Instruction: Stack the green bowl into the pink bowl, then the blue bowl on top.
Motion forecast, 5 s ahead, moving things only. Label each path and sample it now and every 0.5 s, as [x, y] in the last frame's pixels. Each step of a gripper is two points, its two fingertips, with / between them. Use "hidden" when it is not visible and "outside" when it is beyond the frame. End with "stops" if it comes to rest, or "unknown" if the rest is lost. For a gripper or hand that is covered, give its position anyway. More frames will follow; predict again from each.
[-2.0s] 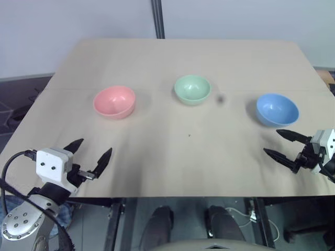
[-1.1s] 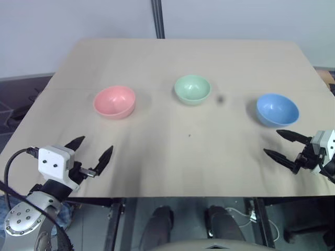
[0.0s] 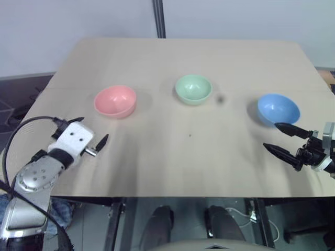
pink bowl: [115, 102] [115, 99] [116, 99] [133, 105] [193, 127] [201, 133] [201, 131] [201, 129] [200, 127] [198, 124] [196, 122]
left gripper: [84, 117]/[109, 134] [97, 103]/[116, 118] [113, 105]/[128, 119] [132, 113]/[137, 121] [185, 135]/[186, 143] [184, 138]/[186, 149] [147, 124]/[159, 138] [110, 110]/[132, 128] [106, 113]/[128, 131] [112, 116]/[131, 136] [115, 117]/[134, 137]
right gripper: [274, 124]/[263, 143] [272, 124]/[261, 144] [272, 123]/[260, 143] [273, 123]/[260, 142] [273, 124]/[259, 142] [271, 123]/[257, 142] [263, 118]/[251, 137] [255, 112]/[244, 132] [229, 104]/[221, 124] [199, 97]/[195, 116] [185, 92]/[183, 111]

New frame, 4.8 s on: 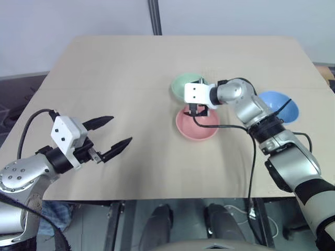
pink bowl: [197, 122] [195, 121] [194, 120] [190, 119] [189, 121] [189, 123] [190, 123] stops
green bowl: [189, 88] [187, 88] [187, 88] [187, 88] [189, 84] [187, 80] [189, 91] [191, 103] [194, 115] [193, 120] [193, 120]
left gripper: [114, 117]/[132, 137] [118, 117]/[135, 137] [120, 117]/[138, 137] [121, 116]/[139, 137] [120, 116]/[138, 137] [120, 116]/[138, 137] [123, 117]/[140, 138] [128, 118]/[143, 141] [133, 120]/[146, 143] [142, 114]/[154, 139] [147, 111]/[158, 137]
right gripper: [185, 94]/[183, 113] [186, 89]/[183, 109] [184, 86]/[178, 105] [185, 89]/[180, 104] [187, 92]/[183, 102] [187, 95]/[183, 101] [200, 101]/[195, 108] [222, 95]/[216, 107] [244, 90]/[236, 106] [270, 99]/[261, 116] [288, 90]/[276, 103]

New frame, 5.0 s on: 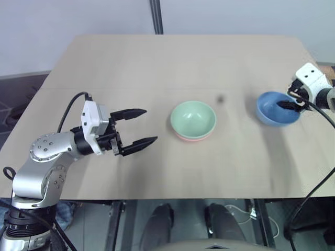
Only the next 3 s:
blue bowl: [278, 109] [277, 109] [261, 105] [223, 101] [198, 106] [194, 115] [193, 118]
left gripper: [147, 111]/[158, 137] [147, 112]/[158, 138] [147, 114]/[157, 139] [147, 115]/[158, 141] [143, 121]/[154, 145] [132, 131]/[145, 154] [122, 140]/[138, 161]
right gripper: [288, 90]/[276, 103] [276, 106]/[265, 121] [259, 112]/[247, 124] [227, 112]/[214, 123] [214, 116]/[205, 129] [238, 121]/[232, 135] [256, 123]/[250, 138]

